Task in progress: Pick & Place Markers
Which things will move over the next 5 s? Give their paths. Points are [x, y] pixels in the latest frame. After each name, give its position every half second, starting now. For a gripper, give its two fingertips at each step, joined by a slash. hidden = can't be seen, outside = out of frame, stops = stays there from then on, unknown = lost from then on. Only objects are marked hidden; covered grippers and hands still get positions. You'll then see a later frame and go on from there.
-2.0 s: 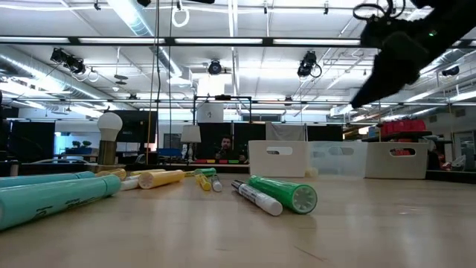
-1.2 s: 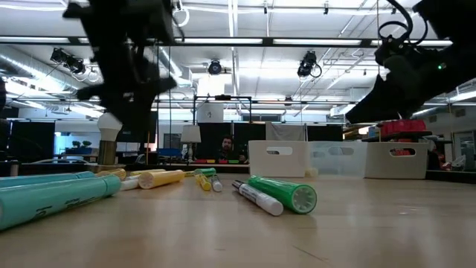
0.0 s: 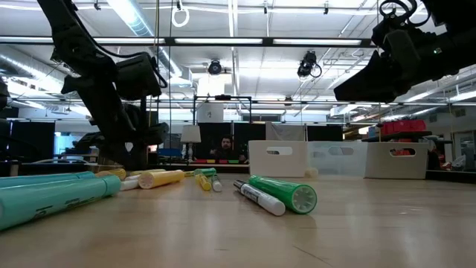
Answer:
black marker: [134, 168] [134, 168] [170, 125] [192, 100] hidden hidden hidden hidden hidden hidden hidden
robot's left gripper: [135, 169]/[146, 168] [130, 176]/[137, 176] [141, 153]/[143, 153] [234, 92]/[235, 91] [264, 128]/[267, 127] [264, 146]/[267, 145] [267, 151]/[272, 149] [272, 133]/[282, 130] [245, 94]/[251, 96] [197, 91]/[197, 91] [186, 58]/[187, 58]
robot's right gripper: [334, 93]/[335, 97] [334, 92]/[335, 98] [338, 96]/[339, 101] [366, 121]/[367, 124] [367, 123]/[368, 126] [366, 121]/[367, 124] [363, 115]/[364, 120] [357, 102]/[358, 110] [353, 72]/[352, 85] [354, 74]/[353, 87] [361, 47]/[355, 64]

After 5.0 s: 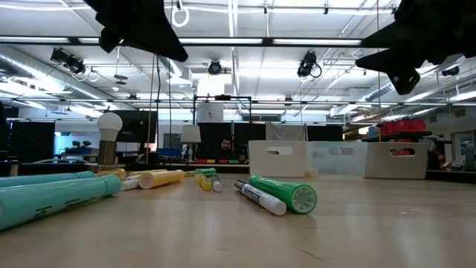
green marker: [201, 172] [201, 172] [201, 172] [209, 161] [239, 108] [269, 54] [293, 12] [293, 13] [292, 16] [309, 48] [323, 127]
robot's left gripper: [186, 58]/[187, 58] [206, 95]/[209, 93] [201, 165]/[216, 159] [197, 178]/[205, 177] [226, 131]/[231, 128] [287, 25]/[290, 17] [287, 22]/[291, 13] [288, 21]/[291, 13] [285, 31]/[292, 15] [271, 66]/[285, 46] [270, 68]/[285, 49]
robot's right gripper: [361, 47]/[355, 64] [345, 59]/[340, 75] [345, 59]/[340, 76] [344, 60]/[339, 76] [348, 58]/[342, 75] [333, 11]/[327, 37] outside/[310, 18] outside/[307, 4] outside/[307, 2] [314, 34]/[315, 36] [320, 114]/[322, 114]

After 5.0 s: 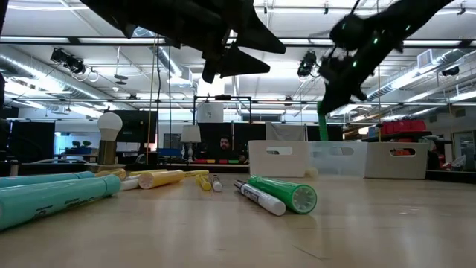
green marker: [323, 127] [330, 142] [337, 157] [344, 172] stops
yellow marker: [109, 175] [109, 175] [109, 175] [109, 175] [109, 175] [109, 175] [108, 175] [107, 175] [106, 175] [167, 127] [227, 79]
robot's left gripper: [270, 68]/[285, 49] [270, 69]/[284, 51] [270, 69]/[284, 50] [267, 73]/[282, 55] [188, 95]/[200, 83] [65, 127]/[80, 122] [78, 142]/[99, 138] [91, 163]/[113, 156] [93, 180]/[107, 179] [99, 168]/[103, 168] [182, 96]/[185, 94]
robot's right gripper: [320, 114]/[322, 114] [315, 151]/[317, 153] [311, 150]/[317, 154] [315, 78]/[318, 83] [359, 59]/[355, 63] [372, 88]/[369, 91] [371, 86]/[369, 89] [371, 86]/[369, 89] [371, 85]/[368, 87] [371, 85]/[368, 88] [355, 89]/[353, 91]

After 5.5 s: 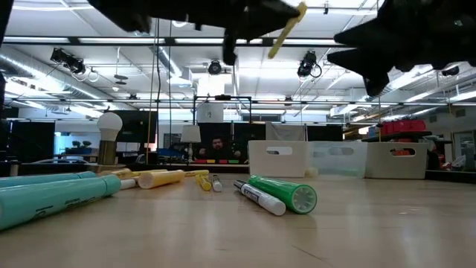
yellow marker: [288, 31] [305, 27] [328, 34] [351, 71] [362, 122] [362, 138] [362, 143] hidden hidden hidden hidden
robot's left gripper: [296, 18]/[298, 13] [319, 8]/[322, 3] [317, 22]/[324, 11] [311, 52]/[323, 37] [311, 53]/[323, 37] [311, 53]/[323, 37] [313, 52]/[324, 34] [310, 35]/[321, 15] [240, 31]/[251, 19] [172, 104]/[187, 99] [162, 142]/[177, 141]
robot's right gripper: [333, 41]/[326, 59] [299, 18]/[295, 34] [306, 45]/[306, 47] [358, 70]/[359, 70] [370, 139]/[372, 139] [370, 156]/[372, 156] [371, 156]/[374, 156] [370, 153]/[374, 152] [353, 87]/[353, 87] [338, 85]/[338, 85] [341, 95]/[341, 95]

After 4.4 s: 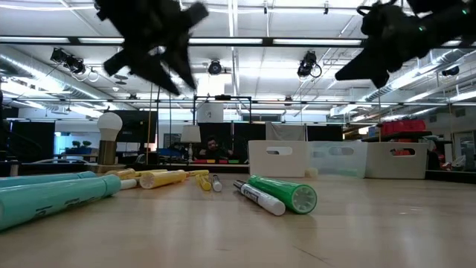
dark grey marker: [174, 169] [174, 169] [174, 169] [174, 169] [174, 169] [209, 127] [232, 128] [253, 140] [274, 151] hidden hidden
robot's left gripper: [181, 95]/[195, 89] [161, 138]/[176, 136] [173, 158]/[187, 158] [173, 171]/[182, 172] [178, 174]/[181, 175] [201, 137]/[204, 136] [277, 89]/[279, 88] [279, 142]/[281, 141] [282, 146]/[285, 145] [280, 147]/[284, 146] [281, 127]/[290, 125]
robot's right gripper: [336, 79]/[336, 79] [343, 99]/[343, 99] [338, 90]/[338, 90] [339, 89]/[339, 89] [339, 89]/[339, 89] [339, 90]/[339, 90] [337, 90]/[337, 90] [343, 86]/[343, 86] stops

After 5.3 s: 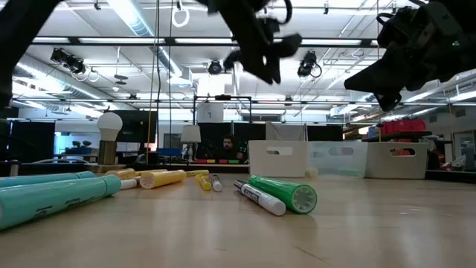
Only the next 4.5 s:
light blue highlighter: [43, 181] [43, 181] [43, 181] [43, 181] [45, 181] [47, 182] [47, 182] [47, 182] [46, 182] [49, 151]
robot's left gripper: [273, 83]/[280, 82] [190, 55]/[196, 57] [98, 84]/[103, 87] [44, 142]/[72, 146] [37, 185]/[66, 188] [60, 169]/[83, 170] [80, 166]/[111, 161] [79, 179]/[100, 177] [77, 188]/[95, 188] [105, 153]/[114, 152]

